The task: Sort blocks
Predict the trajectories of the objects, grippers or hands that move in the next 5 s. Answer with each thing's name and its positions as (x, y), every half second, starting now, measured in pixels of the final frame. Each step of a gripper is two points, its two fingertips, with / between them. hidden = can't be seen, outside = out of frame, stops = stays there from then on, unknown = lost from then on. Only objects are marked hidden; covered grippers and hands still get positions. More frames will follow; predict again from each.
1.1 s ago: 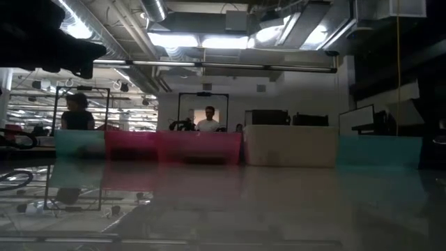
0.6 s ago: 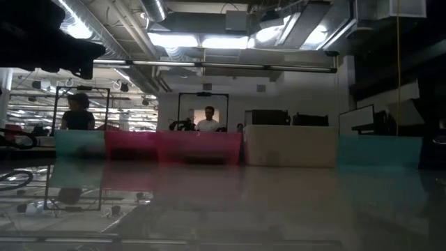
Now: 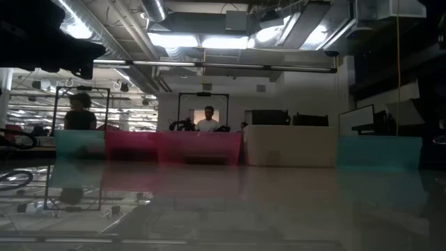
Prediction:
yellow block: hidden hidden hidden hidden (245, 102) (256, 107) hidden hidden hidden hidden hidden
robot's left gripper: (103, 52)/(103, 52) (104, 59)/(104, 59) (105, 73)/(105, 73) (107, 50)/(107, 50) (108, 31)/(108, 31) (113, 36)/(113, 35) (113, 43)/(113, 43) (113, 51)/(113, 51) (113, 56)/(113, 56) stops
robot's right gripper: outside outside outside (365, 135)/(393, 155) (250, 110)/(261, 121) (244, 101)/(254, 109) (257, 114)/(269, 121) (261, 107)/(272, 117) (300, 75)/(304, 83) (329, 99)/(330, 110) (342, 104)/(347, 120)

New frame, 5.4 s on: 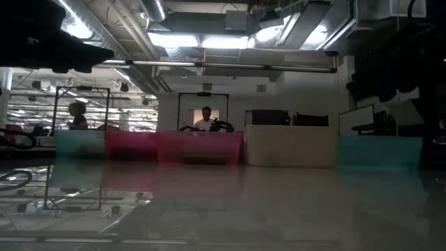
robot's right gripper: (351, 82)/(346, 90) (361, 74)/(351, 84) stops

